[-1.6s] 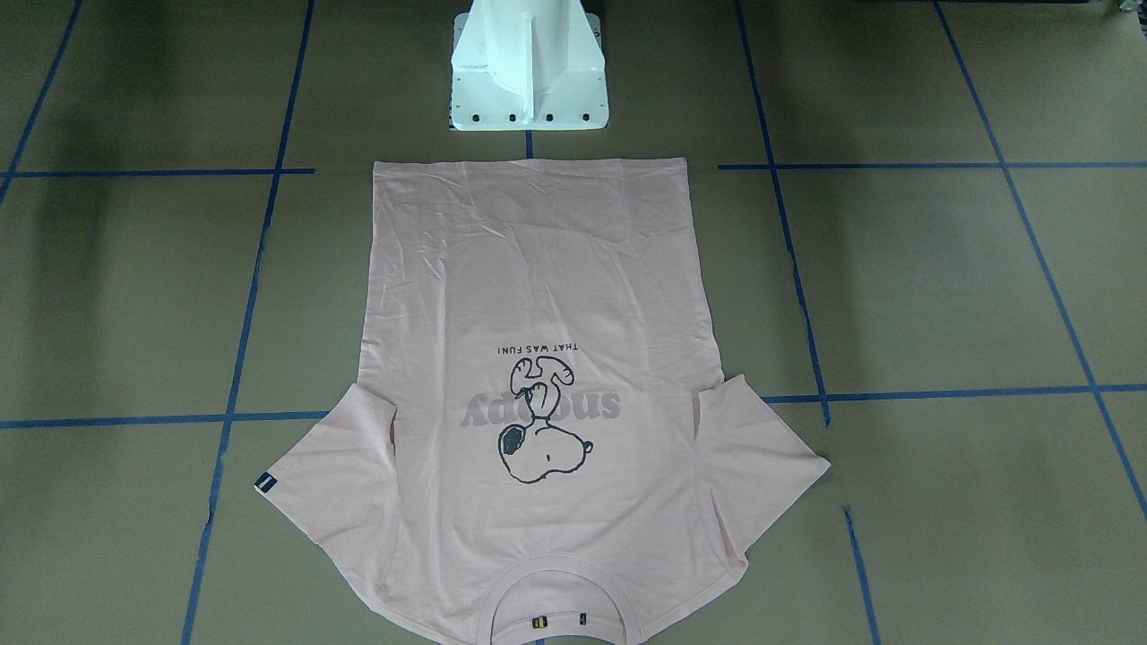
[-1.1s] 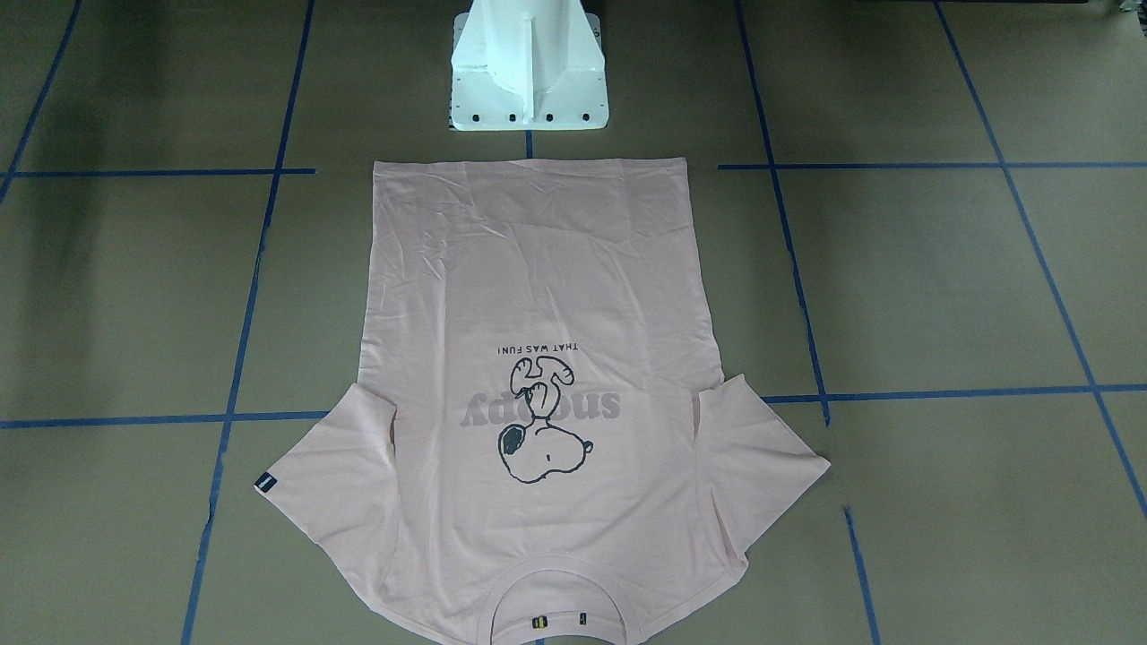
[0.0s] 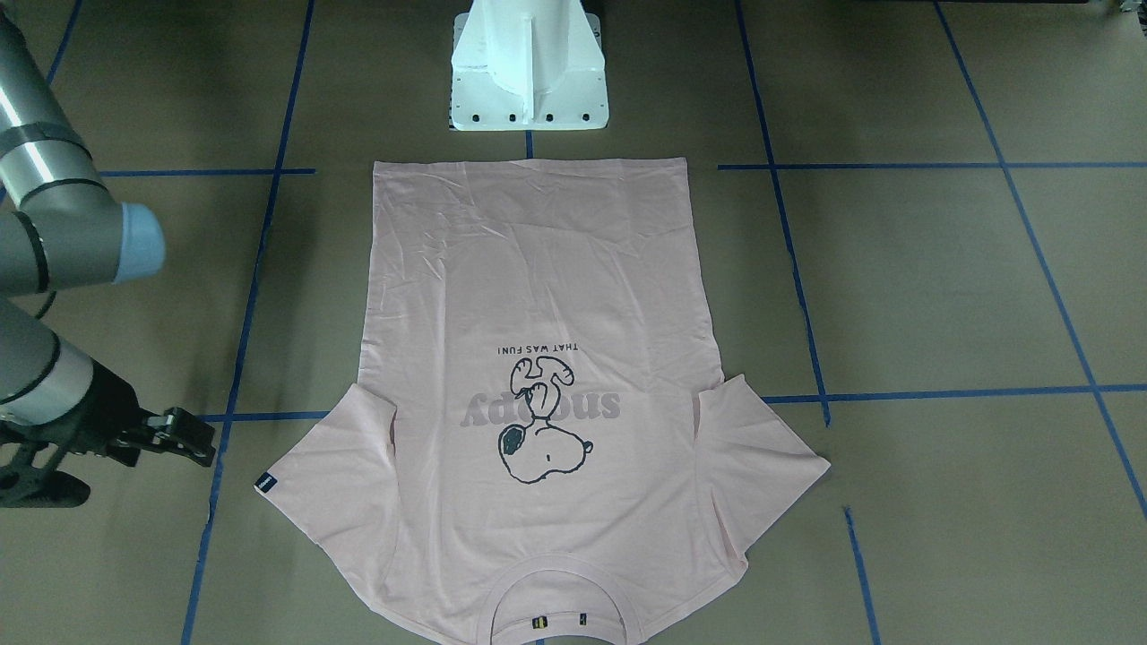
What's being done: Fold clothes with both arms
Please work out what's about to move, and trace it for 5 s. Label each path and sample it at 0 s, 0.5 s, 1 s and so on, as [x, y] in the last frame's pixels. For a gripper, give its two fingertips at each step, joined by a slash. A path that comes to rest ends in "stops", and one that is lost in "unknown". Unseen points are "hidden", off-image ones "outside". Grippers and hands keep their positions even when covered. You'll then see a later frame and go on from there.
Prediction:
robot's left gripper: outside outside outside outside outside outside outside [1025, 358]/[962, 343] [886, 443]/[824, 442] [854, 473]/[807, 471] [844, 473]/[809, 471]
robot's right gripper: [206, 459]/[135, 460] [296, 492]/[242, 481] [306, 486]/[263, 476] [289, 484]/[287, 483] [336, 478]/[335, 477] [415, 492]/[412, 491] [459, 489]/[409, 478] [418, 400]/[355, 394] [370, 321]/[309, 323] [375, 304]/[315, 309] [380, 301]/[320, 307]

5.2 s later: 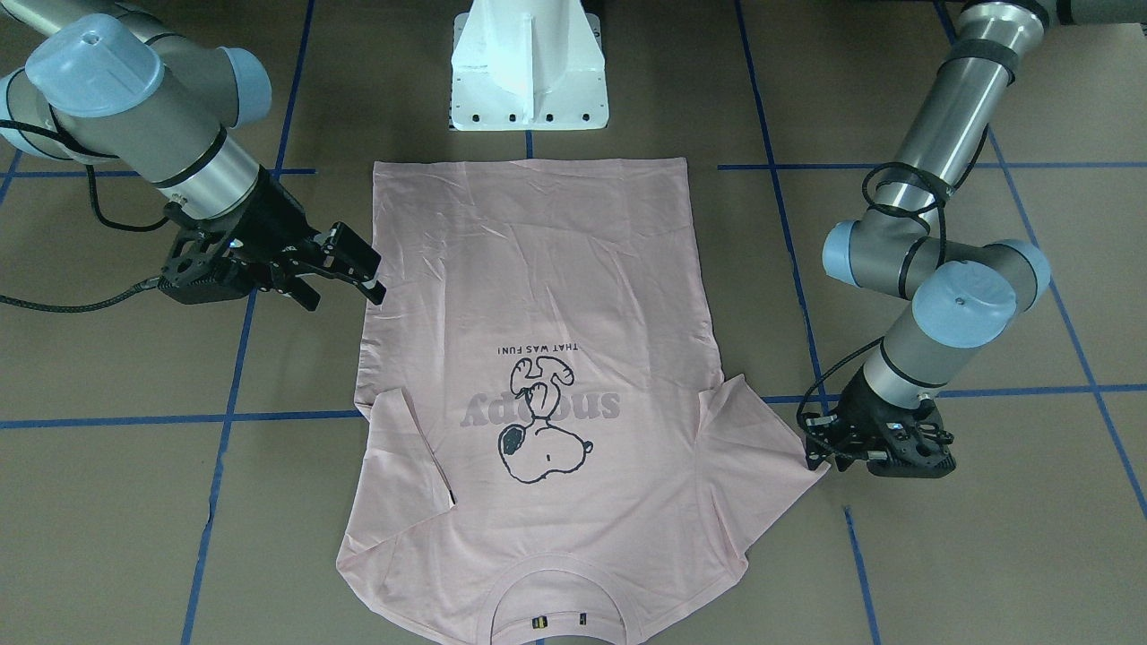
robot's left gripper: [840, 472]/[809, 471] [808, 473]/[807, 472] [727, 469]/[727, 469] [673, 488]/[673, 488] [668, 488]/[653, 489] [675, 428]/[621, 426] [677, 419]/[624, 416] [676, 412]/[623, 409] [682, 362]/[630, 356] stops
robot's right gripper: [380, 300]/[320, 307] [380, 301]/[319, 308] [380, 302]/[319, 309] [380, 303]/[319, 309] [394, 300]/[333, 306] [461, 265]/[411, 261] [446, 191]/[410, 180] [402, 182]/[372, 166] stops

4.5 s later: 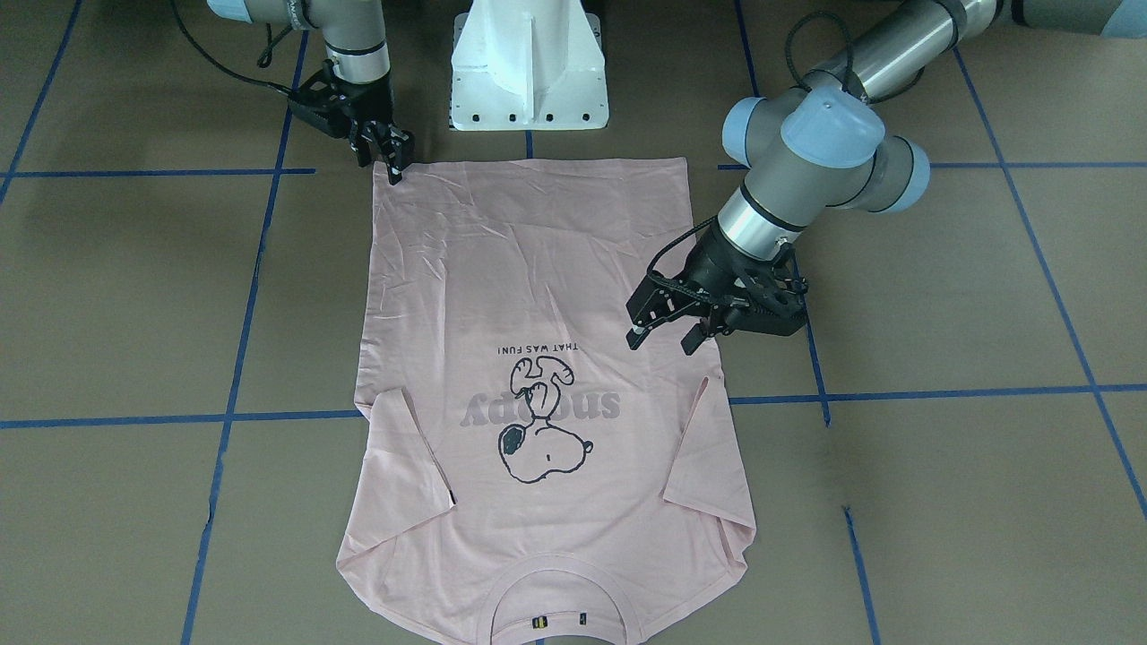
pink Snoopy T-shirt: [541, 410] [541, 410] [541, 410] [541, 410] [541, 410] [541, 410] [541, 410] [541, 410] [541, 409] [540, 407] [536, 382]
robot's left gripper: [682, 356]/[630, 350] [682, 356]/[630, 350] [679, 354]/[627, 348] [660, 299]/[610, 299] [672, 178]/[628, 186] [691, 160]/[652, 172] [692, 162]/[656, 174] [691, 164]/[659, 175] [681, 168]/[667, 173] [666, 159]/[665, 159] [662, 117]/[662, 117]
robot's right gripper: [396, 185]/[367, 168] [396, 178]/[372, 165] [384, 173]/[379, 170] [388, 163]/[388, 163] [393, 160]/[392, 159] [392, 161]/[392, 160] [392, 161]/[391, 161] [394, 160]/[393, 159] [395, 159]/[395, 159] [394, 155]/[394, 155] [379, 101]/[378, 101]

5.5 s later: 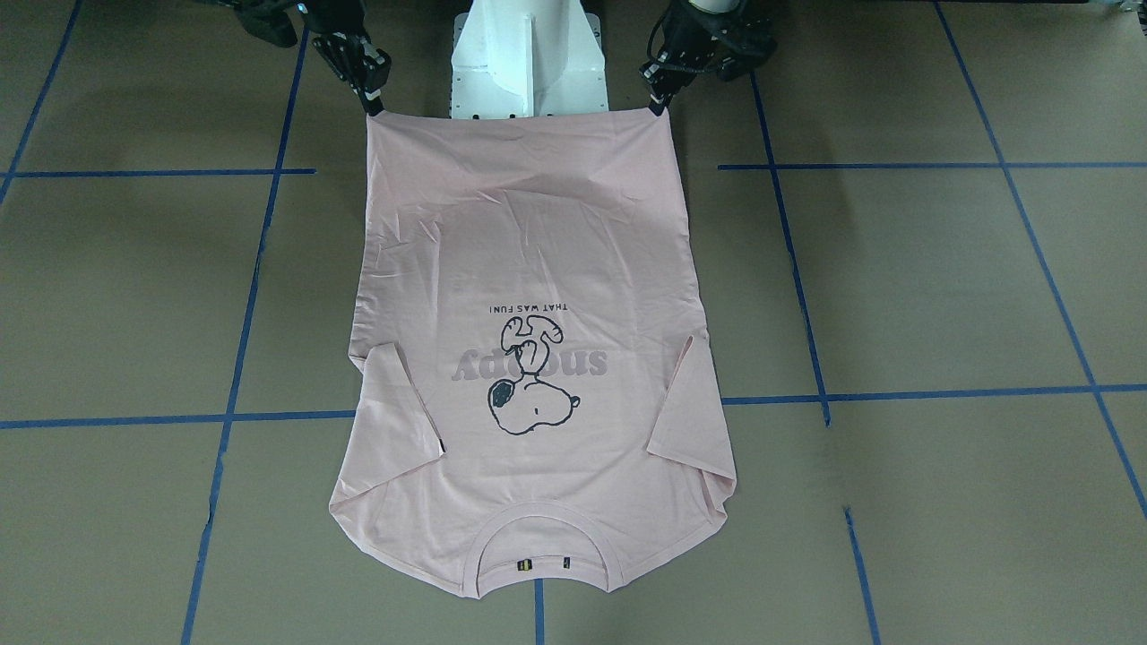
pink Snoopy T-shirt: [530, 349] [533, 380] [535, 411] [536, 427] stops
robot's left gripper: [655, 121]/[654, 122] [661, 211]/[661, 212] [715, 338]/[714, 338] [741, 416]/[740, 417] [734, 455]/[733, 455] [733, 460]/[732, 460] [733, 463]/[729, 464] [738, 447]/[711, 455] [752, 420]/[719, 430] stops
robot's right gripper: [378, 119]/[378, 119] [395, 215]/[395, 214] [349, 354]/[348, 353] [338, 446]/[337, 446] [337, 482]/[336, 481] [343, 488]/[343, 488] [359, 494]/[338, 482] [401, 419]/[342, 397] [420, 327]/[364, 311] [408, 324]/[361, 303] [388, 322]/[352, 304]

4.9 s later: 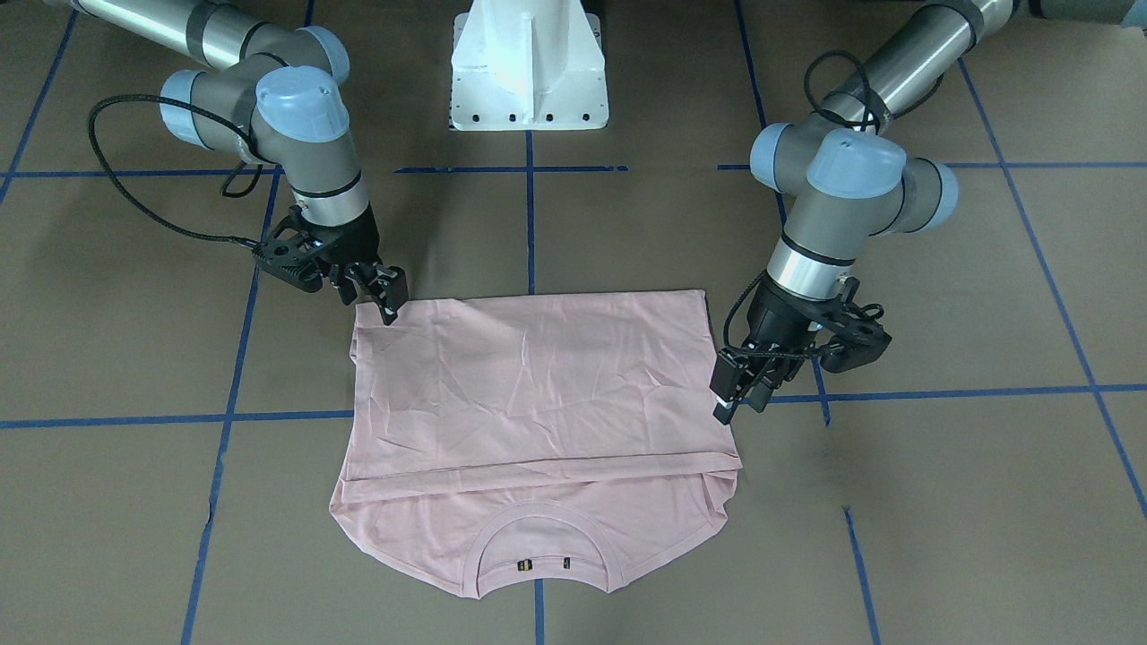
pink Snoopy T-shirt: [538, 435] [538, 435] [538, 435] [538, 435] [488, 349] [452, 285] [442, 264] [433, 244] stops
robot's left gripper: [753, 416]/[721, 426] [752, 416]/[720, 427] [751, 415]/[719, 426] [752, 415]/[720, 426] [745, 407]/[713, 417] [739, 394]/[706, 403] [719, 359]/[688, 369] [664, 261]/[634, 273] [646, 228]/[617, 242] [642, 219]/[612, 234] [633, 212]/[607, 225]
robot's right gripper: [391, 323]/[353, 305] [379, 320]/[346, 303] [368, 316]/[356, 310] [367, 306]/[367, 306] [363, 212]/[362, 212] [365, 73]/[364, 73] [382, 75]/[358, 68] [391, 127]/[344, 112] [398, 168]/[348, 156] stops

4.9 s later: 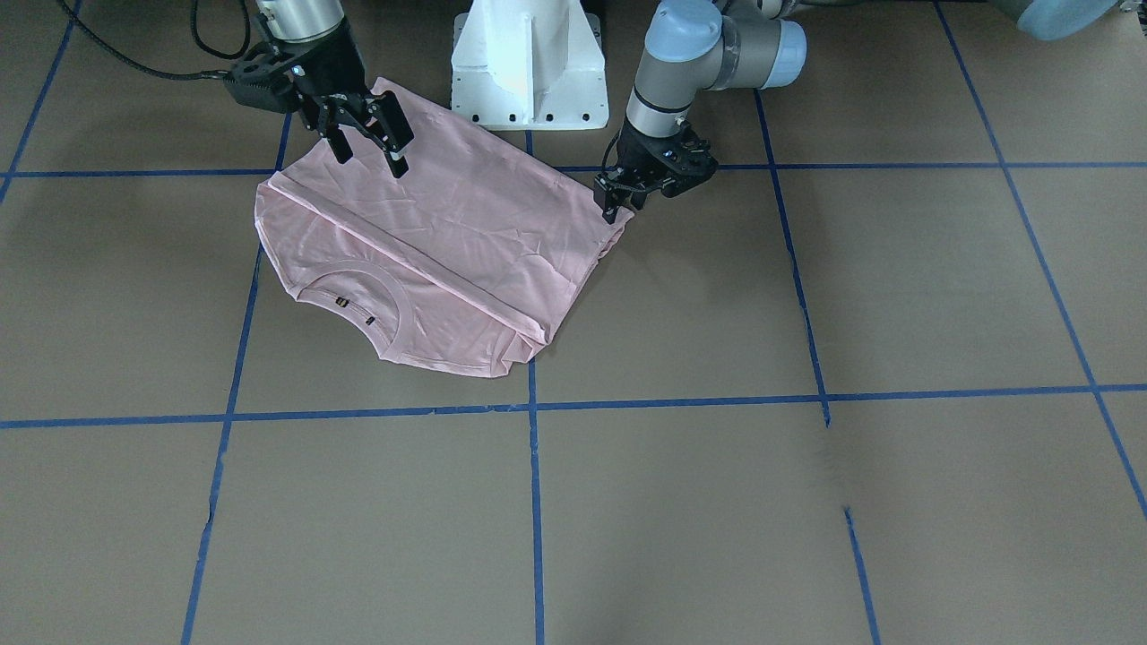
pink Snoopy T-shirt: [432, 242] [432, 242] [433, 242] [443, 245] [484, 292] [526, 340] [557, 374] stops
robot's left gripper: [634, 213]/[607, 226] [629, 215]/[610, 224] [623, 221]/[621, 222] [639, 254]/[638, 254] [675, 386]/[674, 386] [704, 505]/[703, 506] [725, 441]/[703, 451] [729, 415]/[707, 425] stops
robot's right gripper: [401, 176]/[349, 164] [404, 180]/[353, 167] [405, 183]/[354, 170] [407, 187]/[356, 173] [406, 187]/[357, 173] [428, 189]/[379, 175] [483, 193]/[435, 177] [502, 211]/[461, 191] [506, 217]/[470, 198] stops

